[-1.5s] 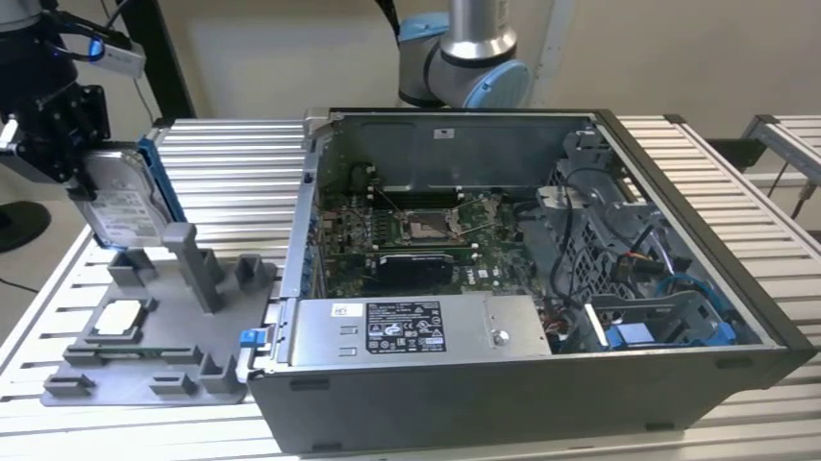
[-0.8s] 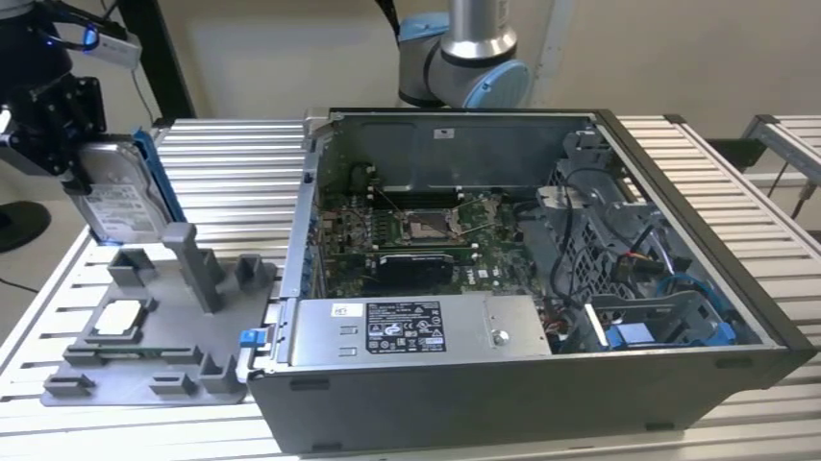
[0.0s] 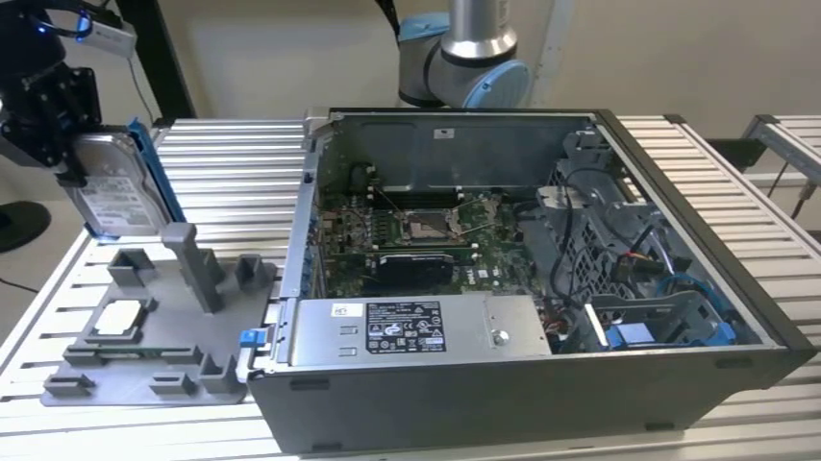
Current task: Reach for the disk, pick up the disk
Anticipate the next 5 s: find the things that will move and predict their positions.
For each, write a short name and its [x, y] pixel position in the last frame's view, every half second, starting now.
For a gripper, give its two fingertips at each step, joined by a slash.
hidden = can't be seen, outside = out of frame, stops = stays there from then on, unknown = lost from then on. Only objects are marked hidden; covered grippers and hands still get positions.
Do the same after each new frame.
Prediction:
hard disk in blue caddy: [121, 182] [118, 177] [115, 172] [110, 164] [105, 156] [100, 149] [95, 142] [91, 135] [86, 127] [82, 120] [77, 113]
gripper: [89, 180]/[89, 180] [86, 175]/[86, 175] [81, 169]/[81, 169] [76, 161]/[76, 161] [70, 154]/[70, 154] [64, 148]/[64, 148] [58, 141]/[58, 141] [53, 134]/[53, 134] [48, 127]/[48, 127] [42, 120]/[42, 120] [37, 113]/[37, 113]

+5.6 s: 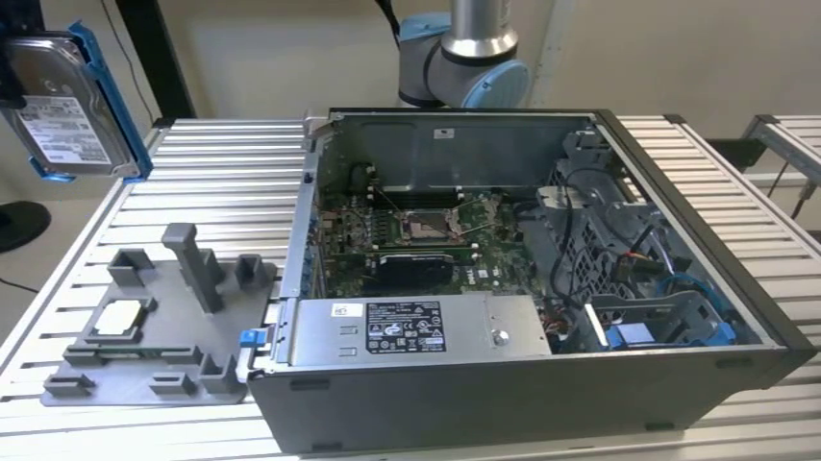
hard disk in blue caddy: [72, 104] [66, 96] [62, 88] [58, 83] [55, 77] [52, 71] [53, 68] [61, 67] [68, 67] [76, 67] [89, 67]
gripper: [30, 104]/[30, 104] [24, 96]/[24, 96] [18, 89]/[18, 89] [11, 80]/[11, 80] [5, 72]/[5, 72] outside outside [2, 64]/[2, 64] [15, 63]/[15, 63] [31, 63]/[31, 63] [50, 62]/[50, 62]

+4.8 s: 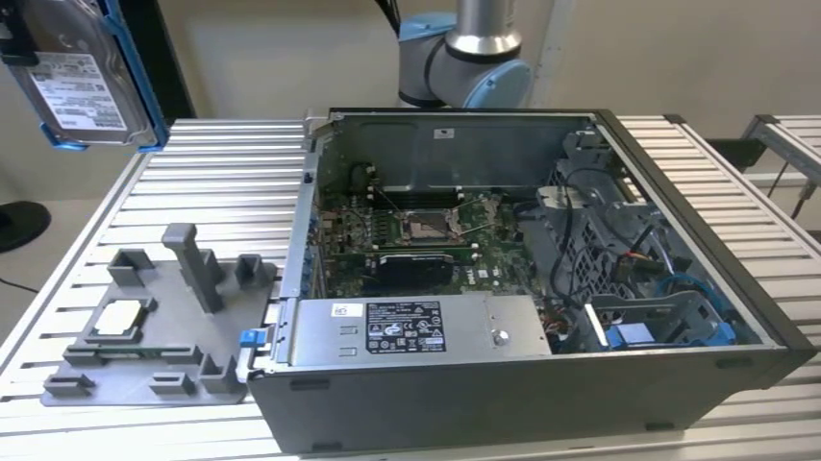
hard disk in blue caddy: [81, 67] [101, 67] [120, 67] [139, 67] [158, 67] [176, 67] [194, 66] [212, 66] [231, 66] [250, 65] [267, 65]
gripper: [42, 63]/[42, 63] [62, 62]/[62, 62] [82, 62]/[82, 62] [102, 61]/[102, 61] [123, 61]/[123, 61] [143, 60]/[143, 60] [163, 60]/[163, 60] [182, 59]/[182, 59] [201, 59]/[201, 59] [220, 58]/[220, 58] [239, 58]/[239, 58]

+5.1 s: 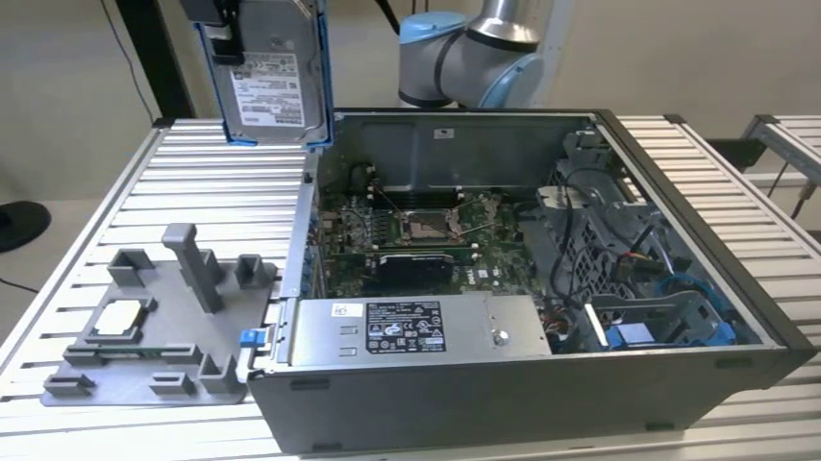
hard disk in blue caddy: [271, 65] [290, 65] [310, 65] [330, 65] [350, 65] [370, 64] [389, 64] [407, 64] [425, 64] [443, 64] [459, 64]
gripper: [243, 58]/[243, 58] [264, 58]/[264, 58] [282, 57]/[282, 57] [302, 57]/[302, 57] [325, 56]/[325, 56] [348, 56]/[348, 56] [366, 56]/[366, 56] [384, 55]/[384, 55] [403, 55]/[403, 55] [420, 55]/[420, 55] [437, 54]/[437, 54]

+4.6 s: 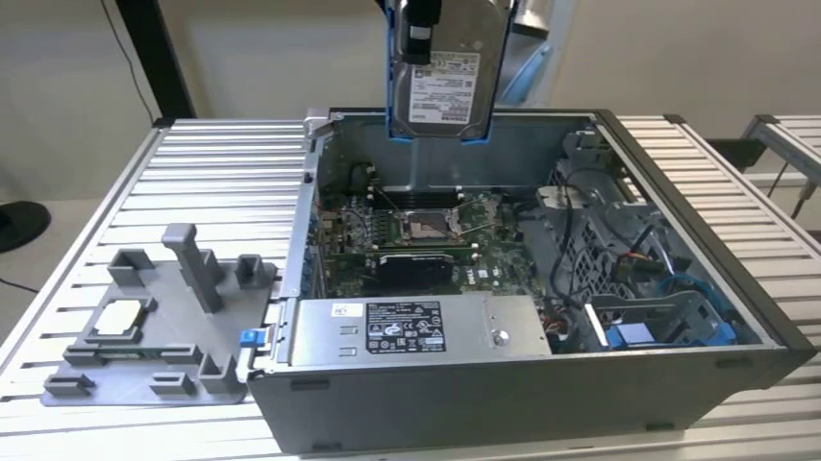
hard disk in blue caddy: [446, 64] [463, 64] [479, 63] [495, 63] [511, 63] [527, 63] [544, 63] [561, 63] [576, 63] [590, 63] [602, 63]
gripper: [424, 55]/[424, 55] [441, 54]/[441, 54] [457, 54]/[457, 54] [473, 54]/[473, 54] [489, 53]/[489, 53] [505, 53]/[505, 53] [523, 53]/[523, 53] [541, 53]/[541, 53] [555, 52]/[555, 52] [570, 52]/[570, 52] [584, 52]/[584, 52]

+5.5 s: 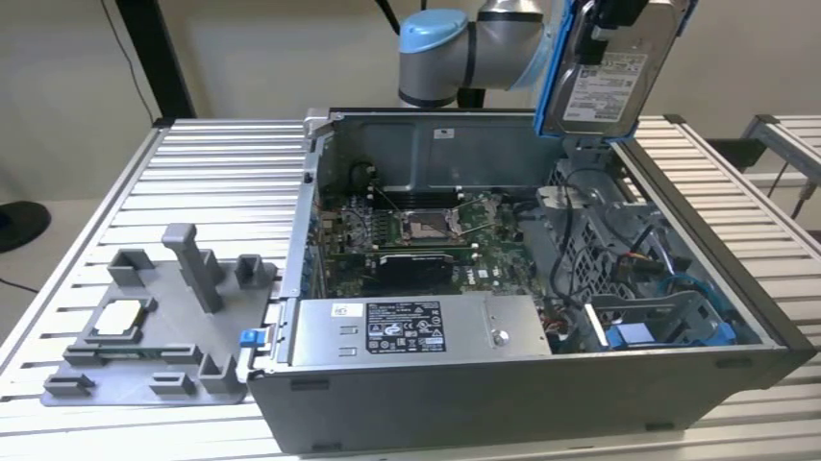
hard disk in blue caddy: [611, 63] [611, 63] [613, 64] [618, 68] [622, 72] [626, 77] [631, 81] [635, 84] [640, 87] [645, 90] [648, 93]
gripper: [589, 52]/[589, 52] [589, 52]/[589, 52] [591, 54]/[591, 54] [595, 58]/[595, 58] [600, 63]/[600, 63] [603, 67]/[603, 67] [607, 71]/[607, 71] [610, 75]/[610, 75] [614, 78]/[614, 78] [617, 82]/[617, 82] [621, 86]/[621, 86]

